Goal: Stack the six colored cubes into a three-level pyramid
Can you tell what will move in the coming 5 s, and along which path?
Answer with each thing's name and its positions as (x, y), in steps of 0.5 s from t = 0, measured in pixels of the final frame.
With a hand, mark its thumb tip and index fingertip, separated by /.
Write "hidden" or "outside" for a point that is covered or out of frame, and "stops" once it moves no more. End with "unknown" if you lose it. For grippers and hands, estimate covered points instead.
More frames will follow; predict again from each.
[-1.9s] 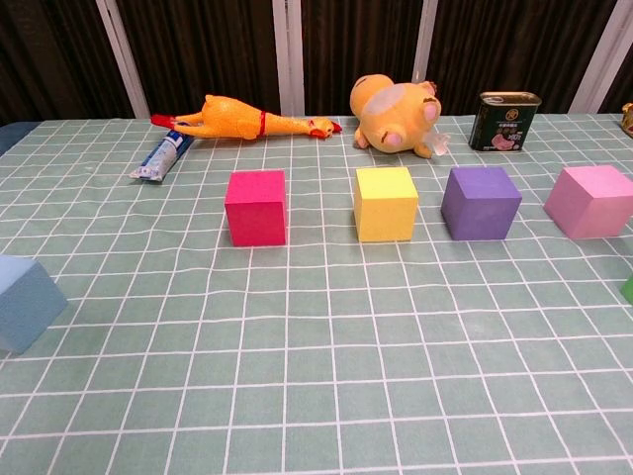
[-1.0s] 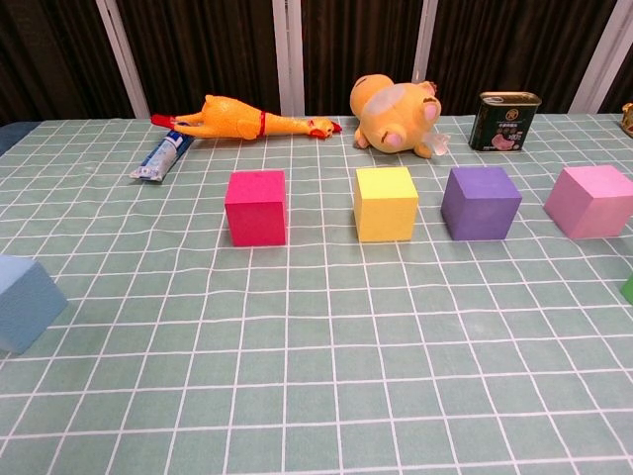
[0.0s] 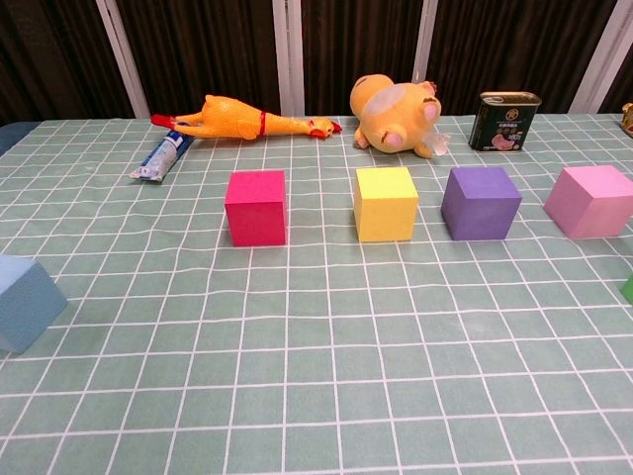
red cube: (256, 208) (256, 208) (256, 208) (256, 208) (256, 208) (257, 212) (271, 201) (305, 198) (320, 204) (328, 206) (331, 205)
left robot hand: outside (95, 166)/(125, 66) (175, 176)/(197, 88) (216, 191)/(233, 111) (236, 207)/(252, 130) (250, 217)/(267, 141) (265, 206)/(280, 133) (300, 204)/(311, 131) (315, 210)/(326, 136) (324, 213)/(335, 140) (329, 214)/(339, 141)

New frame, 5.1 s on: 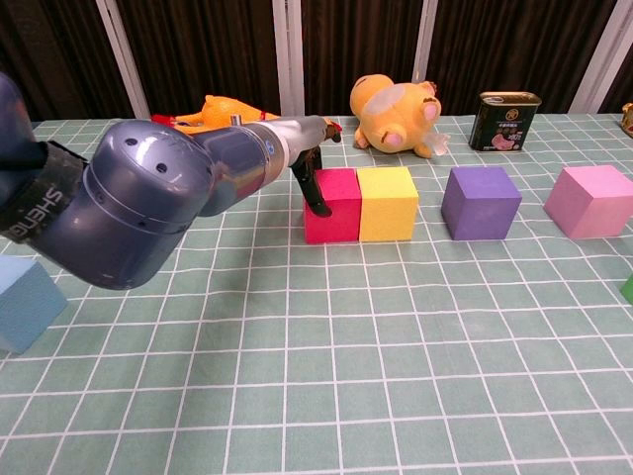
left robot hand: (329, 214)/(339, 141) (332, 216)/(342, 142) (336, 218)/(346, 142) (332, 233)/(347, 156) (318, 208)/(333, 127) (279, 211)/(297, 128) (245, 239)/(268, 159) (262, 259)/(288, 179) (268, 266)/(291, 186) (280, 264)/(301, 185) (289, 263)/(309, 183)

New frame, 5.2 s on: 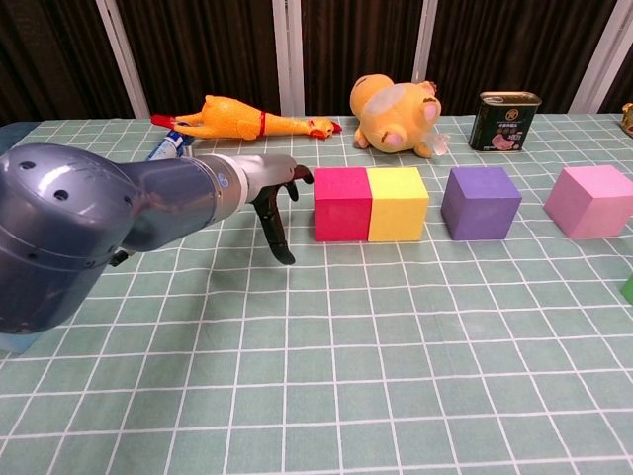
purple cube: (481, 203) (481, 203) (481, 203) (481, 203) (481, 203) (481, 203) (481, 203) (481, 203) (481, 206) (468, 199) (458, 199)
left robot hand: (293, 262)/(312, 182) (287, 261)/(307, 181) (231, 197)/(248, 107) outside outside outside outside outside outside outside outside
right robot hand: outside outside outside outside outside (556, 179)/(506, 88) (511, 208)/(463, 136) (500, 224)/(457, 157) (484, 211)/(451, 148) (469, 205)/(439, 141) (457, 204)/(429, 140)

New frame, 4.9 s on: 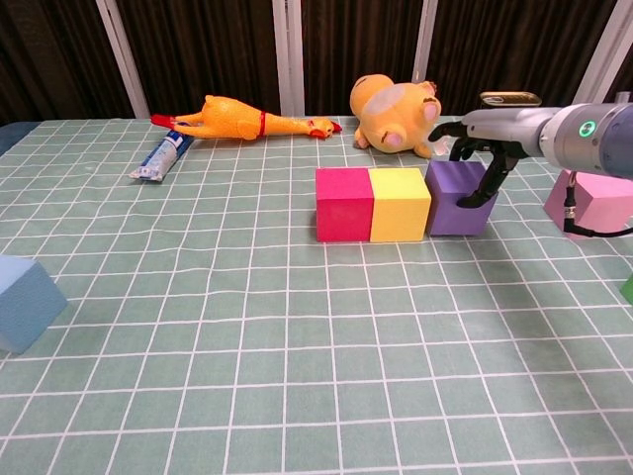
red cube: (344, 205) (344, 205) (340, 205) (339, 205) (338, 205) (338, 205) (338, 205) (338, 205) (338, 205) (338, 205) (330, 206)
yellow cube: (399, 205) (399, 205) (395, 205) (394, 205) (393, 206) (393, 206) (393, 206) (393, 206) (393, 206) (393, 206) (384, 206)
purple cube: (459, 198) (452, 201) (447, 202) (446, 204) (445, 205) (445, 205) (445, 205) (445, 205) (445, 205) (445, 205) (438, 205)
right robot hand: (459, 204)/(430, 140) (451, 207)/(422, 142) (446, 207)/(417, 142) (445, 211)/(417, 146) (443, 214)/(414, 150) (451, 209)/(423, 143) (477, 210)/(452, 142) (511, 218)/(491, 149) (518, 237)/(487, 169) (512, 250)/(478, 180) (500, 253)/(467, 182)

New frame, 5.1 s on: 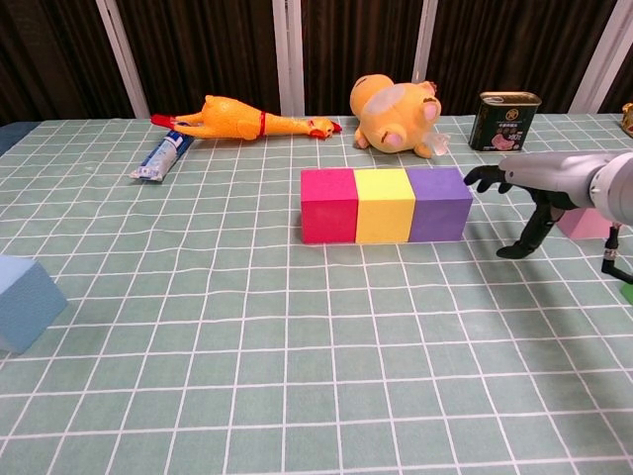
green cube: (628, 290) (628, 290) (628, 290) (628, 290) (628, 290) (628, 290) (628, 290) (628, 290) (626, 280) (624, 267) (571, 173)
right robot hand: (498, 253)/(466, 182) (497, 257)/(466, 187) (497, 257)/(464, 188) (520, 224)/(498, 154) (577, 207)/(536, 126) (630, 235)/(590, 149) (631, 289)/(620, 195) outside outside outside (594, 189)/(558, 120)

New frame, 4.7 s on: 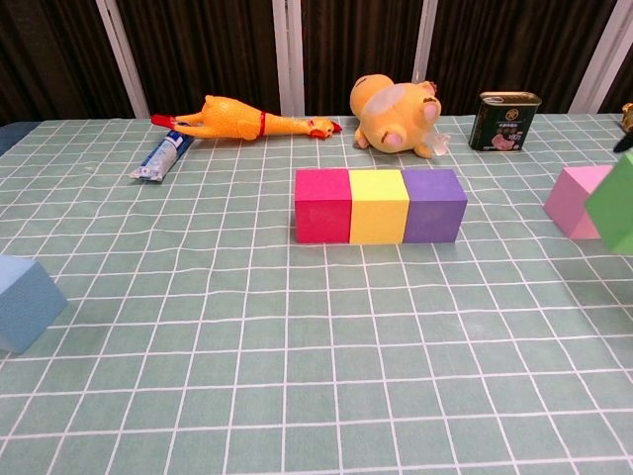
green cube: (615, 205) (533, 145) (460, 142) (421, 143) (414, 147) (427, 152) (421, 160) stops
right robot hand: (631, 223)/(615, 149) (560, 159)/(509, 95) (476, 152)/(440, 95) (433, 152)/(404, 100) (427, 156)/(395, 104) (441, 159)/(405, 112) (434, 167)/(400, 120) (429, 162)/(396, 114) (433, 165)/(400, 117) (431, 170)/(397, 118) (443, 165)/(405, 113)

